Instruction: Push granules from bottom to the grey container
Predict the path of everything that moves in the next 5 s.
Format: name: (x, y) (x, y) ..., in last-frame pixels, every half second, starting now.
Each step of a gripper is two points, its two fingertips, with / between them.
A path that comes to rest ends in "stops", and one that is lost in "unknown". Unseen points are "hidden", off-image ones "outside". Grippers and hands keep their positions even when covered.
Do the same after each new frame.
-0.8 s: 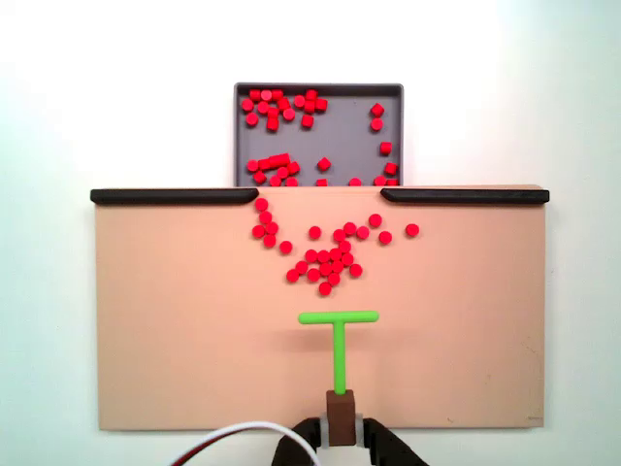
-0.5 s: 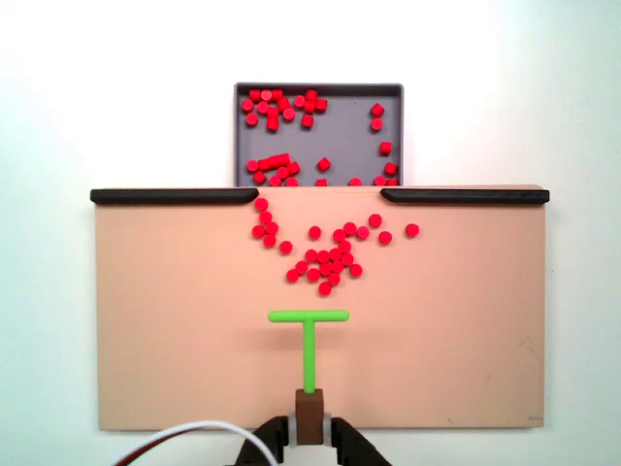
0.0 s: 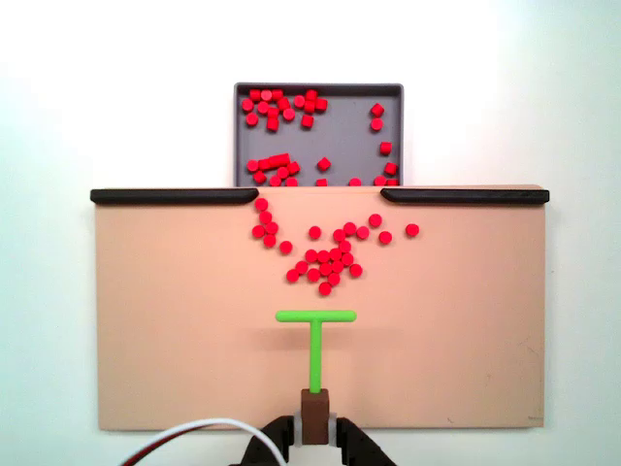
green T-shaped pusher with brown handle: (315, 374) (315, 374) (315, 374) (314, 374) (313, 374) (324, 377) (332, 375) (330, 370) (321, 371) (321, 370) (329, 356)
black robot gripper: (294, 417)/(336, 418) (294, 417)/(336, 418) (294, 417)/(336, 418) (293, 417)/(335, 418) (294, 418)/(336, 418) (304, 420)/(344, 421) (311, 416)/(350, 418) (309, 409)/(348, 411) (302, 409)/(341, 411) (303, 409)/(342, 409) (310, 393)/(348, 393)

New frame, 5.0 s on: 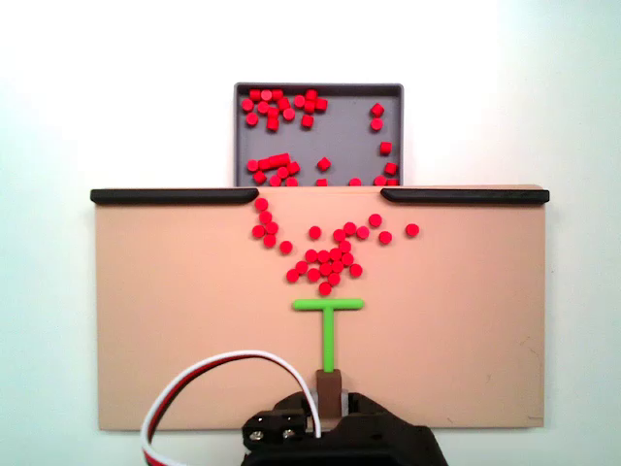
green T-shaped pusher with brown handle: (329, 356) (331, 331) (333, 306) (333, 289) (331, 283) (329, 277) (329, 260) (330, 242) (315, 218) (312, 296) (314, 360)
red granules: (331, 256) (332, 242) (334, 227) (335, 216) (335, 210) (336, 204) (337, 180) (339, 162) stops
black robot gripper: (310, 393)/(348, 393) (311, 367)/(350, 367) (313, 340)/(352, 342) (313, 322)/(352, 324) (310, 316)/(349, 318) (308, 311)/(346, 313) (308, 294)/(347, 296) (309, 275)/(349, 277) (291, 256)/(332, 259) (290, 340)/(333, 340) (294, 405)/(337, 405)

